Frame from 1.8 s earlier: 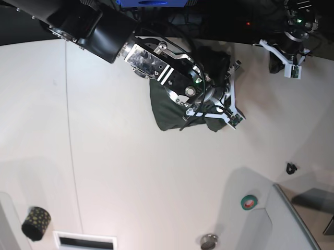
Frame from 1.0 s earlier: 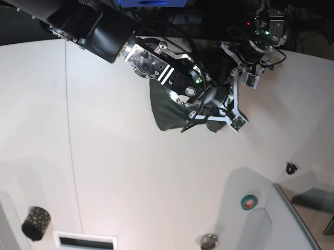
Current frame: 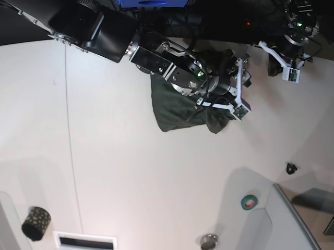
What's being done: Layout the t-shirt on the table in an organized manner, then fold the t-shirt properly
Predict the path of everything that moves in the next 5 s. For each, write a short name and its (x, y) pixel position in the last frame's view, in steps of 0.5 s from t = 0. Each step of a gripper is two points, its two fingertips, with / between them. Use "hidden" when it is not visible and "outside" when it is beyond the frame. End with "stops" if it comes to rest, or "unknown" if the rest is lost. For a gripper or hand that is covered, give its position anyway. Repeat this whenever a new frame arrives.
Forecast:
robot's left gripper: (272, 76)/(272, 76) (302, 57)/(302, 57) (299, 66)/(299, 66) (285, 72)/(285, 72) (256, 73)/(256, 73) (285, 73)/(285, 73) (293, 71)/(293, 71) (283, 76)/(283, 76) (276, 85)/(252, 85) (242, 90)/(220, 92) (218, 90)/(208, 91)
robot's right gripper: (250, 84)/(237, 96) (239, 99)/(229, 107) (238, 79)/(236, 81) (223, 120)/(220, 123) (199, 97)/(196, 99) (203, 90)/(200, 92) (221, 83)/(218, 85) (229, 100)/(227, 103) (138, 127)/(135, 128) (138, 115)/(134, 116) (121, 114)/(118, 115)

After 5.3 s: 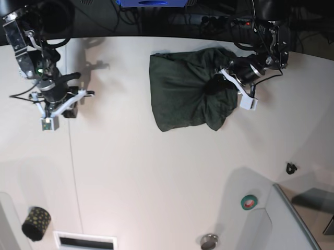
dark green t-shirt: (193, 88) (199, 92) (187, 100) (167, 107) (159, 104) (150, 101) (147, 98) (149, 98) (149, 98) (151, 99) (150, 109)
robot's left gripper: (213, 92)/(210, 92) (211, 103)/(209, 100) (176, 127)/(175, 123) (153, 125)/(153, 121) (151, 121)/(150, 117) (143, 119)/(142, 115) (143, 119)/(142, 115) (148, 119)/(146, 115) (148, 120)/(146, 116) (155, 133)/(148, 115) (151, 160)/(143, 138)
robot's right gripper: (80, 117)/(77, 117) (53, 112)/(50, 112) (58, 105)/(56, 104) (40, 101)/(38, 100) stops

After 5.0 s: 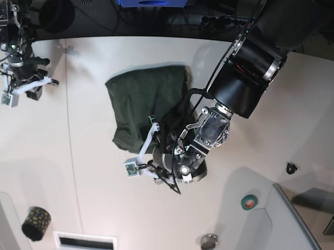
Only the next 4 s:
dark green t-shirt: (150, 109) (150, 110) (150, 110) (150, 110) (146, 109) (136, 108) stops
robot's left gripper: (151, 160)/(143, 138) (149, 156)/(142, 133) (196, 113)/(196, 113) (197, 121)/(197, 121) (179, 121)/(179, 121) (167, 131)/(167, 131) (251, 109)/(251, 109) (252, 3)/(252, 3) outside
robot's right gripper: (41, 100)/(38, 99) (41, 103)/(38, 102) (69, 109)/(69, 109) (70, 111)/(70, 111) (70, 110)/(70, 110) (70, 108)/(70, 108) (45, 85)/(45, 85) (74, 4)/(74, 4) outside

